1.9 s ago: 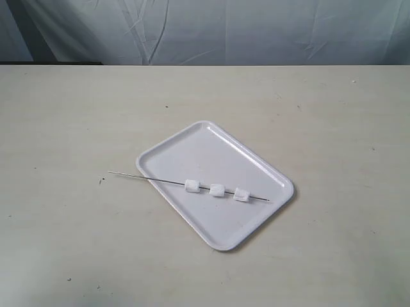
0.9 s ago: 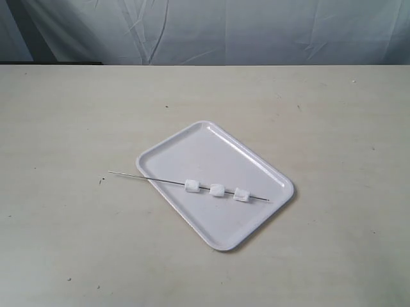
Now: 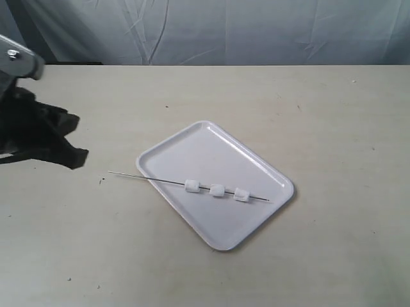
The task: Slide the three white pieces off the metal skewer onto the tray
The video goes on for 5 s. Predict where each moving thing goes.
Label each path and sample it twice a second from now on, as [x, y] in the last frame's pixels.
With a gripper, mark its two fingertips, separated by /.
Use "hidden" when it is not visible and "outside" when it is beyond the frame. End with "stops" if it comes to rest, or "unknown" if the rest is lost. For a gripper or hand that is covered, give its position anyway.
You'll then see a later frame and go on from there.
metal skewer: [188, 185] [188, 185] [188, 185] [188, 185] [188, 185] [188, 185] [187, 180] [186, 169] [192, 138] [214, 131] [193, 187]
white piece: [242, 195] [242, 195] [242, 195] [242, 195] [242, 195] [242, 195] [242, 185] [241, 165] [247, 108] [267, 67] [226, 110]
white piece: [217, 191] [217, 191] [217, 191] [217, 191] [217, 191] [217, 191] [217, 182] [217, 166] [225, 119] [247, 90] [215, 134]
white piece: [192, 186] [192, 186] [192, 186] [192, 186] [192, 186] [192, 186] [193, 181] [193, 169] [203, 132] [228, 115] [204, 161]
robot's left gripper: [67, 116]/[78, 122] [122, 135]/[138, 154] [149, 153]/[149, 179] [157, 143]/[159, 169] [181, 157]/[180, 183] [181, 165]/[180, 191] [169, 169]/[168, 188] [165, 183]/[165, 184] [179, 148]/[179, 148] [208, 151]/[209, 151] [197, 199]/[198, 199]
robot's right gripper: outside outside outside outside outside outside outside outside outside outside [314, 139]/[319, 140]

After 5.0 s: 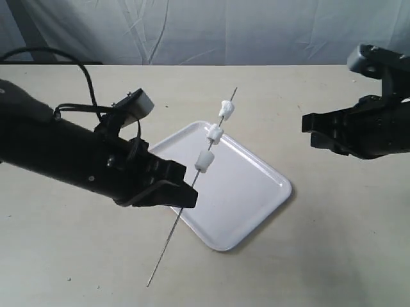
metal skewer: [193, 187] [196, 202] [200, 217] [200, 217] [199, 218] [199, 217] [199, 216] [199, 216] [199, 216] [199, 216] [196, 226]
white piece: [226, 110] [225, 128] [224, 145] [223, 147] [221, 148] [216, 147] [213, 146] [213, 146] [213, 146] [213, 147] [213, 154]
white piece: [215, 134] [216, 151] [216, 168] [215, 169] [214, 170] [211, 168] [209, 167] [209, 167] [209, 167] [209, 167] [208, 176]
white piece: [204, 161] [206, 178] [208, 194] [208, 195] [207, 196] [205, 194] [204, 194] [204, 194] [204, 194] [204, 194] [202, 203]
robot's left gripper: [197, 199]/[198, 199] [212, 190]/[213, 190] [204, 235]/[205, 234] stops
robot's right gripper: [314, 139]/[319, 140] [290, 141]/[291, 144] [252, 148]/[257, 157] [235, 158]/[240, 165] [226, 147]/[234, 158] [211, 142]/[216, 149] stops

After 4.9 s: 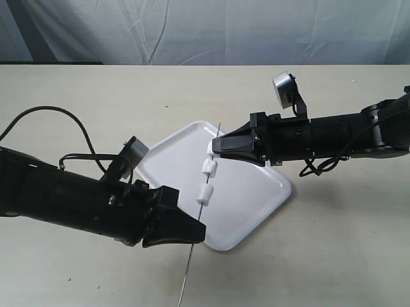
metal skewer: [199, 217] [184, 262] [185, 246] [190, 221] [186, 232] [186, 246] [190, 254] [187, 252] [182, 224] [184, 191] [187, 190]
white piece: [214, 148] [208, 179] [206, 164] [205, 145] [203, 152] hidden hidden hidden [169, 180] [172, 177] [172, 177]
white piece: [209, 168] [200, 208] [198, 195] [199, 176] [197, 186] [199, 196] [207, 202] [204, 202] [195, 178] [191, 144] [194, 142]
white piece: [205, 194] [192, 236] [191, 224] [194, 204] [191, 214] [193, 225] [199, 230] [195, 229] [188, 202] [188, 166] [192, 164]
robot's left gripper: [206, 235]/[206, 235] [203, 240]/[204, 240] [189, 266]/[190, 265] [195, 249]/[196, 248] [197, 254]/[198, 254] outside outside outside [172, 298]/[172, 298] [184, 247]/[185, 246] [189, 249]/[190, 249]
robot's right gripper: [212, 145]/[216, 150] [212, 136]/[217, 141] [210, 148]/[219, 155] [191, 147]/[200, 155] [193, 151]/[197, 154] [194, 156]/[198, 158] [199, 140]/[214, 146] [201, 142]/[215, 148] [208, 145]/[223, 151] [213, 135]/[225, 144] [190, 145]/[203, 154]

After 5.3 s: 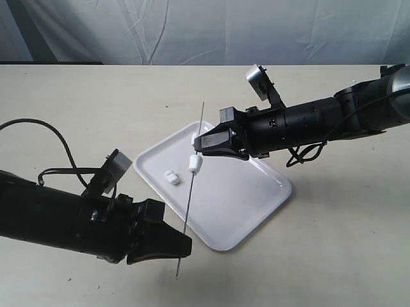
metal skewer: [190, 190] [189, 203] [180, 237] [183, 219] [186, 211] [183, 224] [178, 249] [172, 216] [174, 185] [180, 179] [181, 178]
white piece: [197, 141] [198, 148] [196, 171] [196, 158] [198, 149] [202, 147] [209, 146] [193, 154] [180, 160] stops
white piece: [195, 164] [194, 175] [188, 205] [190, 190] [193, 181] [191, 195] [188, 221] [181, 189] [180, 158] [185, 153] [186, 152]
robot's left gripper: [191, 250]/[192, 250] [188, 264]/[188, 263] [176, 296]/[177, 295] [178, 286]/[179, 286] [183, 271]/[184, 270] [178, 288]/[178, 287] outside [161, 288]/[162, 287] [165, 245]/[166, 244] [179, 232]/[180, 231] [180, 231]/[180, 231]
robot's right gripper: [194, 145]/[201, 149] [197, 144]/[204, 149] [199, 145]/[206, 149] [194, 148]/[205, 154] [196, 149]/[203, 153] [198, 149]/[205, 153] [207, 147]/[214, 150] [206, 154]/[222, 159] [186, 143]/[199, 153] [191, 153]/[200, 159] [183, 152]/[194, 161]

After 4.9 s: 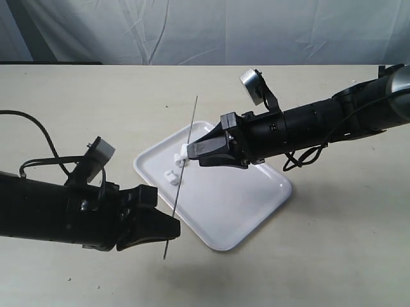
metal skewer: [181, 178] [181, 179] [186, 206] [181, 248] [164, 247] [135, 192] [111, 135] [111, 121] [169, 153] [203, 176] [209, 184]
white piece: [186, 152] [186, 152] [190, 149] [203, 145] [207, 151] [202, 168] stops
robot's left gripper: [179, 231]/[180, 231] [181, 232]/[182, 232] [195, 268]/[196, 267] outside outside [139, 268]/[140, 268] [110, 217]/[111, 217] [113, 209]/[115, 209] [168, 220]/[169, 220] [194, 236]/[195, 236] [199, 220]/[208, 222]
robot's right gripper: [187, 152]/[197, 160] [183, 156]/[190, 160] [184, 153]/[191, 157] [196, 151]/[204, 155] [203, 150]/[212, 153] [202, 160]/[219, 162] [209, 121]/[223, 116] [286, 92]/[302, 85] [342, 79]/[361, 70] outside outside

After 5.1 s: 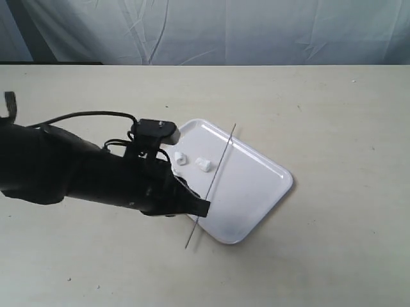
robot's left gripper: [199, 203]/[200, 204] [119, 134]/[119, 134] [61, 141]/[61, 141] [9, 119]/[9, 119] [7, 118]/[8, 118] outside outside outside outside outside outside

